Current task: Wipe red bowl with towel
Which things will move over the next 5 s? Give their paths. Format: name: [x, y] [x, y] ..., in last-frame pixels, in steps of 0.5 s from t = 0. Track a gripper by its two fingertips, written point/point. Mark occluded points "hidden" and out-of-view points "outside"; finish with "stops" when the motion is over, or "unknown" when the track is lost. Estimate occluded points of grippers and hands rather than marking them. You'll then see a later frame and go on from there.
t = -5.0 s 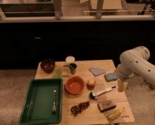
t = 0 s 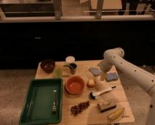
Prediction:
blue-gray towel: [97, 71] [97, 71] [96, 71] [96, 71] [96, 70] [96, 70] [95, 70] [95, 69] stops
robot's right gripper: [101, 79]/[98, 65] [99, 79]/[96, 66] [99, 79]/[95, 67] [98, 79]/[95, 67] [98, 79]/[95, 67] [98, 79]/[95, 67] [97, 78]/[95, 69] [96, 74]/[96, 72] [97, 70]/[97, 69] [96, 69]/[96, 68] [94, 68]/[94, 67]

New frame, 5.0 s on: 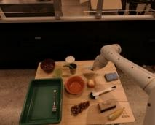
blue-gray towel: [94, 68] [92, 69] [90, 70] [88, 72] [86, 73] [83, 74] [81, 75] [79, 76] [77, 77] [75, 78] [73, 79]
robot's right gripper: [94, 68]/[94, 67] [90, 68]/[90, 67] [88, 69]/[87, 68] [85, 70]/[85, 69] [82, 72]/[81, 71] [78, 74]/[77, 73] [76, 76]/[75, 75] [74, 78]/[73, 77] [74, 79]/[73, 78] [76, 79]/[75, 79] [76, 80]/[76, 79]

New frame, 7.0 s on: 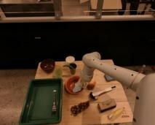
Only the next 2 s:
blue-gray towel: [78, 87] [78, 82] [76, 85] [74, 87] [71, 89]
robot's right gripper: [83, 86]/[82, 86] [82, 82]/[82, 81] [76, 80]/[76, 80] [73, 84]/[72, 83] [76, 89]/[75, 88]

